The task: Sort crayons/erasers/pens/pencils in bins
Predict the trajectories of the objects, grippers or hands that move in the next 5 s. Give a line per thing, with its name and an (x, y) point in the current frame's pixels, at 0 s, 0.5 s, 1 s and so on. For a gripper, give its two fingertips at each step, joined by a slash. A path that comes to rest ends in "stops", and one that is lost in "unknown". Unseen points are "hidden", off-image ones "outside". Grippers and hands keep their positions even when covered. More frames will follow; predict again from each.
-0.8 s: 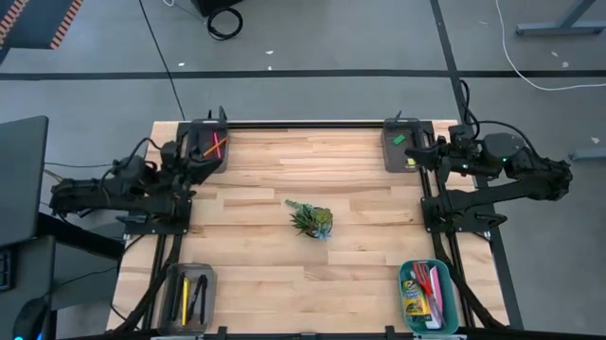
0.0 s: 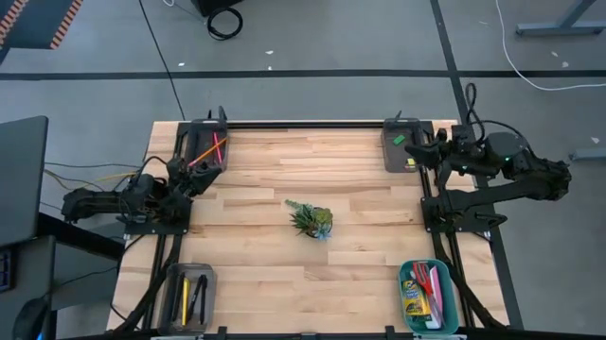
robot's left gripper: (222, 171)/(222, 171) (222, 169)/(221, 169) (230, 177)/(229, 178) (238, 190)/(238, 190) (239, 191)/(239, 192) (239, 191)/(239, 193) (239, 202)/(239, 204) stops
robot's right gripper: (403, 148)/(403, 148) (399, 165)/(399, 165) (411, 186)/(410, 186) (400, 189)/(400, 189) (377, 205)/(377, 205) (373, 206)/(373, 206) stops

